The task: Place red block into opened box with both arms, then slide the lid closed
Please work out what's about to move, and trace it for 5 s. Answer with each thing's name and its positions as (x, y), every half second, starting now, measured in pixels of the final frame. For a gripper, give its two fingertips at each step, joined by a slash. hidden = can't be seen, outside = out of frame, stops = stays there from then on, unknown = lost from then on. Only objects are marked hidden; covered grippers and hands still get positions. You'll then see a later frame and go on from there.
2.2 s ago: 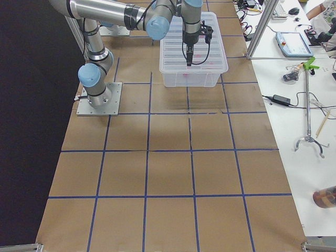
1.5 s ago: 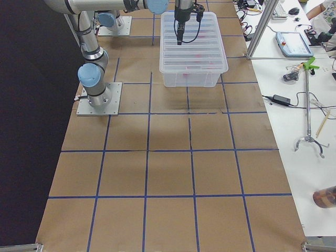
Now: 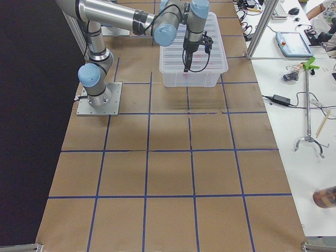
clear ribbed plastic lid: (191, 41) (191, 41) (191, 42) (191, 44) (192, 46) (191, 53) (191, 61) (191, 63) (191, 65) (191, 67) (191, 68)
robot's left gripper: outside outside outside outside outside (183, 5)/(172, 6) (187, 14)/(176, 15) (187, 18)/(177, 19) (187, 21)/(177, 22) (184, 22)/(180, 23) (184, 18)/(180, 19)
robot's right gripper: (186, 59)/(185, 71) (187, 69)/(186, 80) (187, 69)/(186, 81) (186, 70)/(187, 82) (186, 76)/(188, 87) (189, 85)/(191, 96) (188, 95)/(190, 107) (187, 99)/(189, 111) (186, 101)/(186, 113) (184, 104)/(184, 116) (186, 104)/(185, 116)

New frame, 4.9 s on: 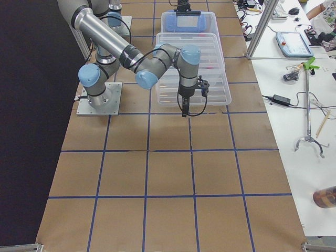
red block: hidden hidden (181, 4) hidden hidden hidden (191, 28) hidden hidden hidden hidden
robot's left gripper: (184, 20)/(180, 20) (183, 11)/(179, 12) (184, 5)/(179, 5) (185, 14)/(181, 14) (189, 28)/(184, 28) (188, 37)/(184, 38) (188, 39)/(184, 39) (191, 20)/(179, 21) outside/(174, 2) outside outside
robot's right gripper: (185, 104)/(184, 116) (189, 102)/(188, 115) (186, 94)/(185, 107) (189, 66)/(186, 78) (188, 40)/(185, 50) (185, 30)/(181, 40) (187, 30)/(183, 40) (188, 30)/(184, 40) (188, 33)/(185, 43) (190, 53)/(188, 65) (182, 85)/(182, 100)

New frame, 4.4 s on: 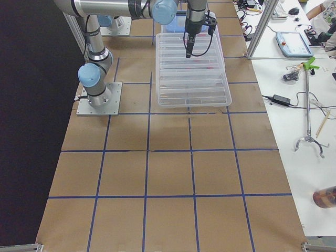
clear ribbed plastic lid: (192, 69) (192, 69) (192, 69) (192, 69) (192, 69) (192, 69) (192, 68) (193, 67) (193, 62) (194, 58) (193, 55)
robot's right gripper: (190, 46)/(188, 58) (185, 77)/(185, 91) (177, 104)/(177, 120) (173, 114)/(173, 128) (167, 114)/(167, 129) (167, 113)/(166, 127) (168, 111)/(166, 125) (169, 107)/(167, 121) (172, 102)/(170, 115) (174, 97)/(172, 110) (176, 92)/(174, 105)

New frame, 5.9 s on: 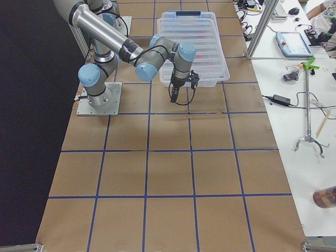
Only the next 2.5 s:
clear ribbed plastic lid: (192, 49) (190, 47) (190, 44) stops
robot's right gripper: (173, 88)/(171, 100) (172, 86)/(168, 98) (173, 82)/(169, 94) (174, 78)/(170, 90) (178, 75)/(174, 86) (185, 58)/(183, 70)

